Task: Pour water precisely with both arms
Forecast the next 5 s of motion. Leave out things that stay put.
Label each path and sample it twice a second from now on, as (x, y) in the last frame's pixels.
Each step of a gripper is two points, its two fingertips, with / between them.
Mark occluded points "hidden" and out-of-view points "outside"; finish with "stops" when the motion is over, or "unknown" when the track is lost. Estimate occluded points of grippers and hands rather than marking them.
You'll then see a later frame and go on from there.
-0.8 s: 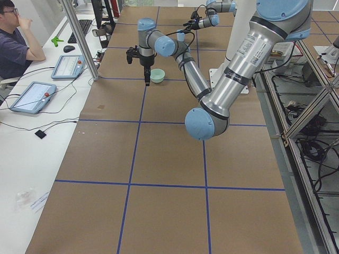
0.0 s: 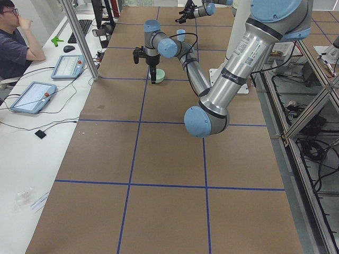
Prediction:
pale green bowl: (157, 76) (157, 76) (157, 76) (157, 76) (157, 76) (157, 76) (155, 72) (155, 69) (157, 88) (162, 108) (166, 124)
robot's left gripper: (153, 84)/(153, 74) (158, 80)/(157, 70) (157, 77)/(155, 67) (156, 81)/(154, 71) (157, 83)/(156, 74) (158, 83)/(157, 77) (158, 79)/(158, 79) (155, 72)/(155, 72) (152, 86)/(152, 85) (164, 115)/(164, 115) (168, 132)/(168, 132)
robot's right gripper: (176, 21)/(179, 14) (169, 17)/(172, 9) (161, 14)/(164, 5) (157, 15)/(157, 6) (155, 15)/(155, 7) (154, 15)/(153, 8) (154, 13)/(153, 7) (155, 8)/(153, 3) (159, 7)/(158, 3) (162, 6)/(160, 2) (162, 6)/(161, 2)

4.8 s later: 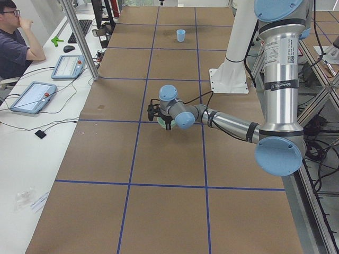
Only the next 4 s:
pale green bowl: (166, 122) (166, 128) (166, 134) (166, 135) (166, 135) (166, 136) hidden hidden hidden
robot's left gripper: (168, 127)/(168, 127) (167, 135)/(167, 135) (167, 139)/(167, 139) (166, 143)/(166, 139) (161, 147)/(162, 133) (149, 145)/(153, 133) (139, 158)/(146, 143) (138, 184)/(145, 166) (140, 183)/(146, 165)
robot's right gripper: (162, 6)/(161, 2) (162, 6)/(161, 2) (162, 6)/(160, 2) (162, 6)/(160, 2) (162, 6)/(161, 2) (164, 7)/(163, 2) (165, 7)/(165, 3) (167, 8)/(167, 4) (168, 8)/(168, 4)

